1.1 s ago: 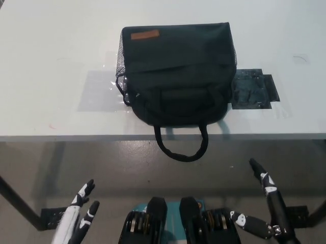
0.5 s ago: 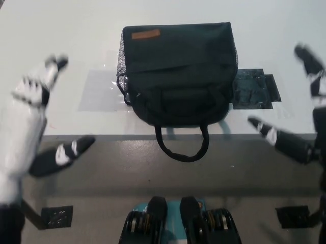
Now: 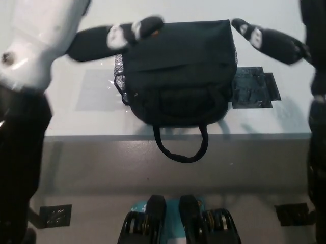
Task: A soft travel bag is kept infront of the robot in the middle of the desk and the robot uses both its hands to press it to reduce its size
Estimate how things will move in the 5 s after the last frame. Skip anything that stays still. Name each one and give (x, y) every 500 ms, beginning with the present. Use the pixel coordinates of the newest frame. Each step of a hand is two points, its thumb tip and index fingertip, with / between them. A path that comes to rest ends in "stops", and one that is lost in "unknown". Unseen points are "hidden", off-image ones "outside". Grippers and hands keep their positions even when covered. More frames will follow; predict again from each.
black soft travel bag: (178, 74) (178, 74) (178, 74) (177, 74) (170, 83) (163, 97) (158, 104) (154, 113) (155, 112) (158, 107) (158, 105)
left robot hand: (162, 21)/(120, 0) (180, 0)/(152, 0) (186, 3)/(161, 0) (197, 17)/(172, 1) (190, 44)/(164, 27) (174, 72)/(149, 58) (170, 82)/(146, 65) (156, 87)/(136, 71) (140, 79)/(128, 65) (138, 53)/(127, 34) (106, 12)/(92, 2)
right robot hand: (233, 22)/(283, 0) (205, 17)/(231, 0) (198, 39)/(206, 0) (194, 58)/(200, 4) (182, 78)/(193, 29) (172, 90)/(193, 53) (181, 80)/(206, 58) (198, 80)/(212, 73) (206, 57)/(211, 50) (225, 15)/(225, 10) (255, 0)/(261, 0)

